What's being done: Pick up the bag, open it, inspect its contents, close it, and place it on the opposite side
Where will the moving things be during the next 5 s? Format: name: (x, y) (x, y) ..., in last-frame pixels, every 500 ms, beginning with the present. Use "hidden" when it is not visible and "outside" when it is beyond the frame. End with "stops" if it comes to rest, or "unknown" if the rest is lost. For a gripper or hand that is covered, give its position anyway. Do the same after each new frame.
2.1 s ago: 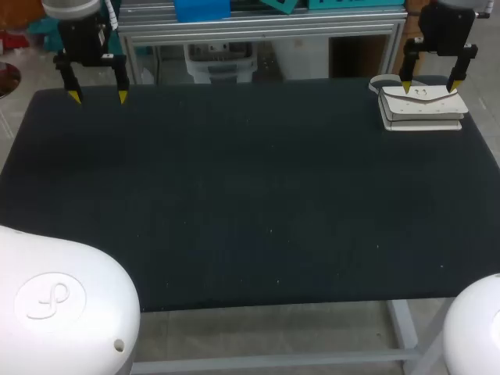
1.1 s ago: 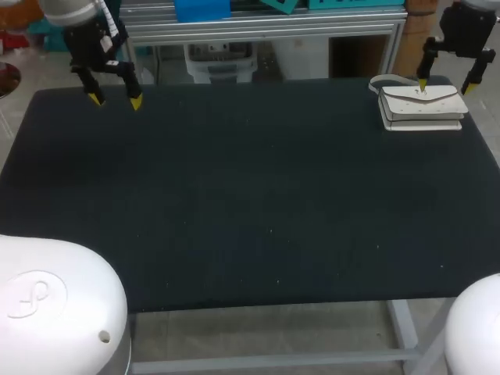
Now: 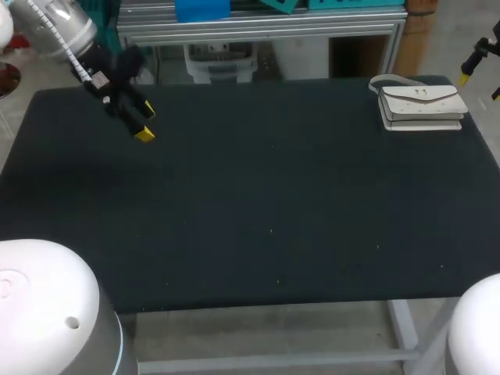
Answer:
white handbag: (422, 107) (422, 107) (422, 107) (422, 107) (420, 107) (405, 109) (387, 120) (365, 134) (338, 141) (308, 155) (278, 173)
robot's left gripper: (148, 122) (163, 133) (170, 137) stops
robot's right gripper: (482, 89) (485, 96) (480, 99) (469, 100) (461, 101) (446, 105) (427, 113) (416, 120) (398, 120) (350, 140) (318, 165)

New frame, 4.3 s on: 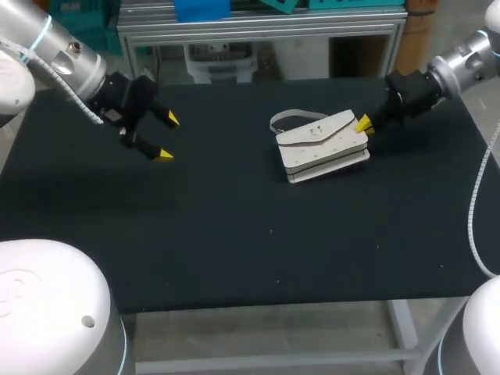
white handbag: (322, 146) (288, 170) (262, 177) (258, 180) stops
robot's left gripper: (169, 138) (169, 138) (169, 138) (169, 138) (169, 138) (169, 138) (172, 137) (197, 138) (201, 138) (207, 151) (216, 153)
robot's right gripper: (363, 130) (331, 158) (305, 169) (300, 173) (305, 166) (329, 147) (328, 144) (317, 152) (315, 159) (300, 180) (298, 184)

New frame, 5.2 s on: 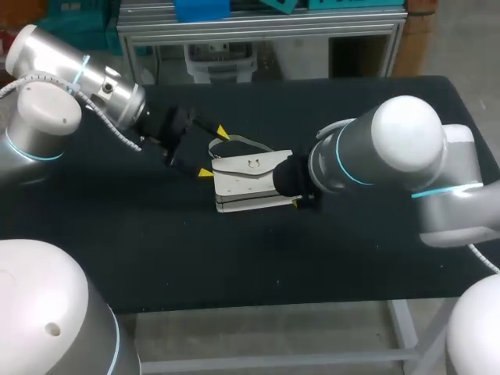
robot's left gripper: (216, 154) (213, 157) (214, 157) (216, 159) (220, 157) (226, 165) (230, 172) (235, 175) (238, 166) (232, 148) (226, 149)
robot's right gripper: (294, 181) (287, 179) (287, 182) (286, 186) (282, 188) (281, 192) stops

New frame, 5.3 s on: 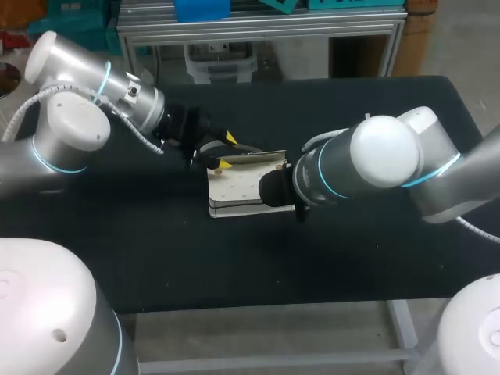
white handbag: (252, 184) (252, 183) (251, 181) (251, 179) (247, 169) (244, 161) (246, 164) (247, 164) (247, 163) stops
robot's left gripper: (228, 152) (234, 150) (237, 151) (237, 149) (233, 136) (231, 125) (231, 125) (230, 124) (232, 120) (230, 116) (230, 121)
robot's right gripper: (280, 192) (280, 192) (280, 192) (280, 192) (271, 189) (274, 175) (280, 155) (275, 143) (266, 138) (263, 153) (267, 147)

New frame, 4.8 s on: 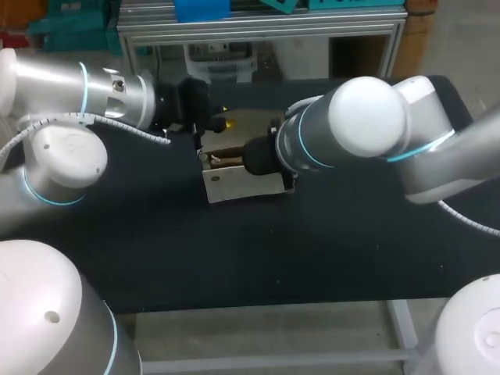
white handbag: (245, 158) (247, 161) (246, 160) (245, 162) (244, 164) (244, 165) (244, 166) (244, 166) (244, 165) (245, 169) (249, 181)
robot's left gripper: (230, 119) (231, 121) (230, 120) (230, 122) (227, 124) (229, 127) (229, 128) (229, 128) (228, 128) (229, 129) (236, 140)
robot's right gripper: (268, 158) (267, 144) (265, 152) (265, 155) (261, 159) (263, 164) (263, 166) (263, 166) (262, 165) (260, 156) (261, 151)

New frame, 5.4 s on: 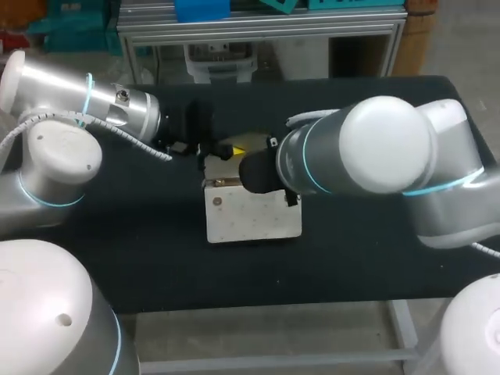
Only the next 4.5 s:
white handbag: (252, 191) (256, 188) (259, 186) (260, 188) (260, 190) (260, 192) (259, 195) (259, 197) stops
robot's left gripper: (238, 148) (245, 148) (246, 155) (247, 159) (248, 162) (249, 163) (249, 165) (249, 173) (247, 166) (251, 180)
robot's right gripper: (268, 166) (281, 188) (285, 202) (283, 212) (288, 214) (286, 206) stops

